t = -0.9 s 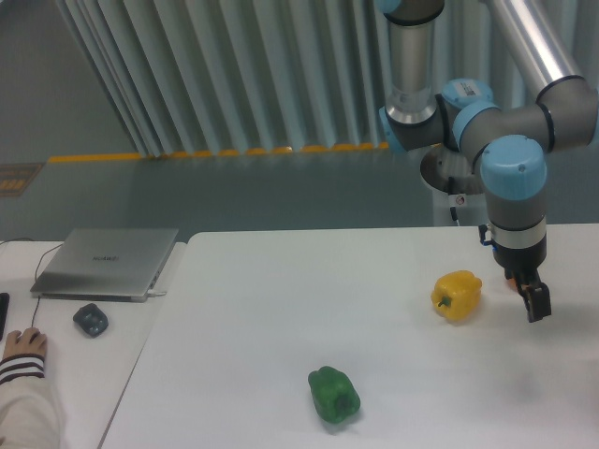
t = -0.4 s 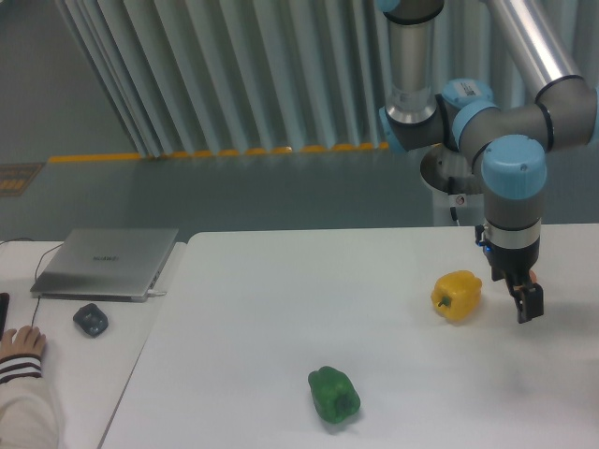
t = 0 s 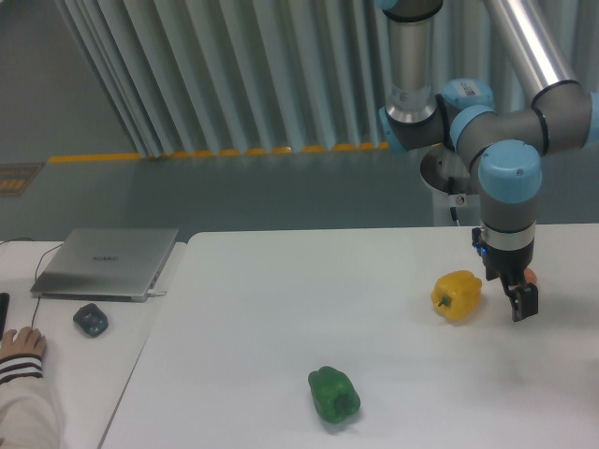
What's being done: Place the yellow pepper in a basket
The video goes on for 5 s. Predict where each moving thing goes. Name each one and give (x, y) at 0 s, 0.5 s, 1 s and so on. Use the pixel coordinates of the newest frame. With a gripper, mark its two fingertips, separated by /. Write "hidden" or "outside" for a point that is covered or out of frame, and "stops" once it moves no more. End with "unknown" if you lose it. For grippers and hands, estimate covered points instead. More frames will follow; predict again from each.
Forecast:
yellow pepper: (457, 296) (457, 296) (457, 296) (457, 296) (457, 296) (458, 296) (465, 293) (515, 292) hidden hidden hidden
gripper: (519, 318)/(494, 281) (504, 316)/(472, 283) (489, 303)/(454, 272) (474, 303)/(441, 272) (471, 308)/(438, 279) (463, 308)/(441, 288) (462, 304)/(448, 292) (513, 300)/(499, 287) outside/(581, 309) outside outside

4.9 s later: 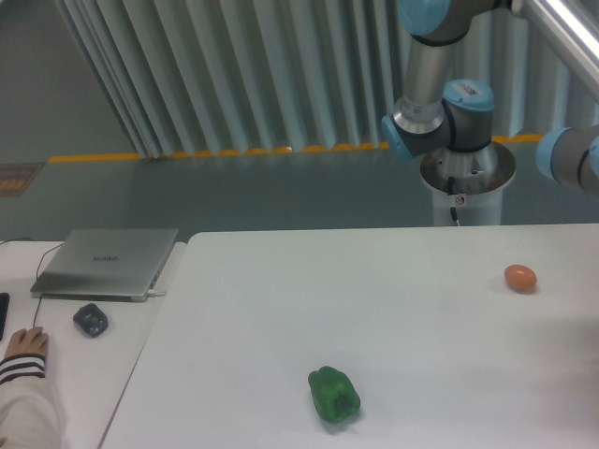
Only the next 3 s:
gripper: outside outside outside outside (586, 324)/(546, 290) (549, 301)/(526, 259) (522, 297)/(505, 256)

